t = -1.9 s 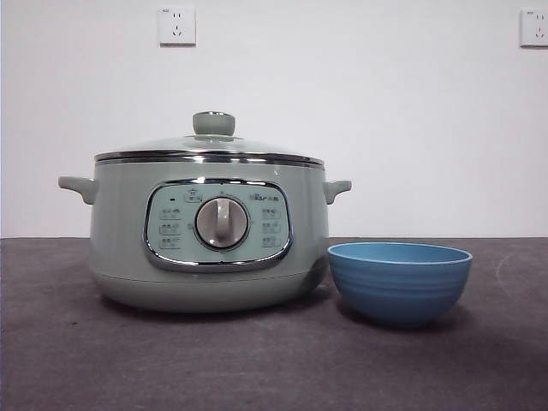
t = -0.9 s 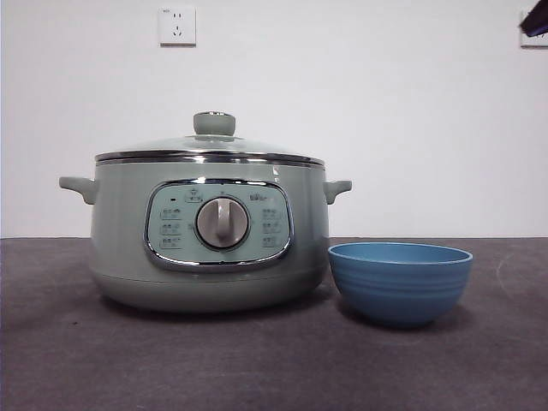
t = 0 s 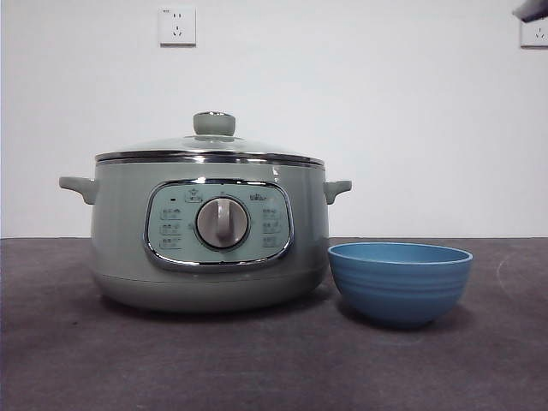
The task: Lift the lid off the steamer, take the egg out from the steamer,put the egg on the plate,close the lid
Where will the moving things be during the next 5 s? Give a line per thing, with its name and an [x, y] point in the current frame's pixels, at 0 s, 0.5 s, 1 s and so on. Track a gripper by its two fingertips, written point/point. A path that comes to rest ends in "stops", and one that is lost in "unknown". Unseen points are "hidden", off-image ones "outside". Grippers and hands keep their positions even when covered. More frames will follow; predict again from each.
glass lid with green knob: [210, 145] [210, 145] [210, 145] [210, 145] [210, 145] [210, 145] [210, 145] [210, 145] [208, 142] [187, 76] hidden
left gripper: outside outside outside [137, 28]/[142, 23] [171, 91]/[208, 80] [193, 132]/[243, 120] [198, 136]/[239, 132] [199, 136]/[237, 133] [197, 134]/[236, 130] [173, 55]/[215, 49] outside
right gripper: [513, 13]/[522, 21] [525, 41]/[535, 50] [524, 40]/[534, 49] [524, 40]/[534, 49] [524, 40]/[534, 49] [524, 41]/[535, 49] [525, 41]/[535, 50] [525, 41]/[535, 50] [525, 41]/[535, 50] [515, 31]/[524, 40] [426, 34]/[432, 40]

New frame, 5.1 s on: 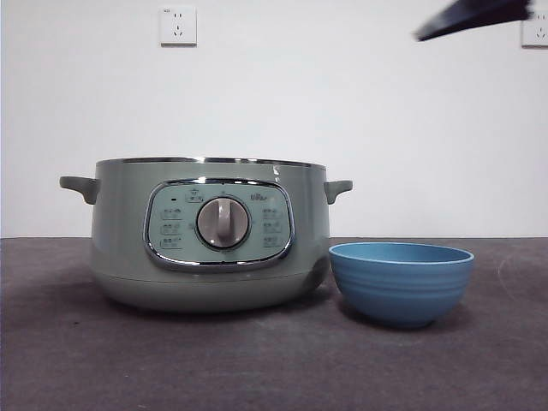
brown egg: hidden hidden hidden hidden hidden [277, 57] [400, 56] [397, 205] hidden hidden hidden
right gripper: [414, 34]/[420, 40] [255, 114]/[306, 122] [178, 179]/[249, 186] [173, 216]/[240, 222] [189, 229]/[230, 238] [248, 71]/[288, 85] [373, 64]/[416, 73] [366, 213]/[410, 215] [364, 289]/[409, 291] [347, 254]/[402, 256] outside

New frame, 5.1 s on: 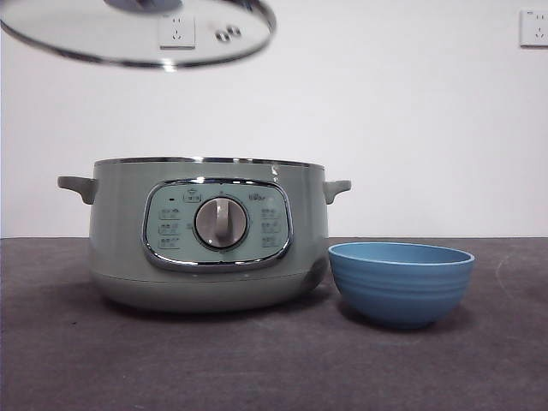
glass lid with green knob: [137, 22] [197, 101] [209, 134] [214, 141] [214, 143] [211, 144] stops
left gripper: outside [184, 79]/[226, 76] [198, 120]/[238, 116] [202, 133]/[242, 129] [202, 134]/[242, 131] [199, 136]/[240, 133] [198, 136]/[239, 134] [193, 123]/[245, 114] [154, 60]/[175, 53] outside outside

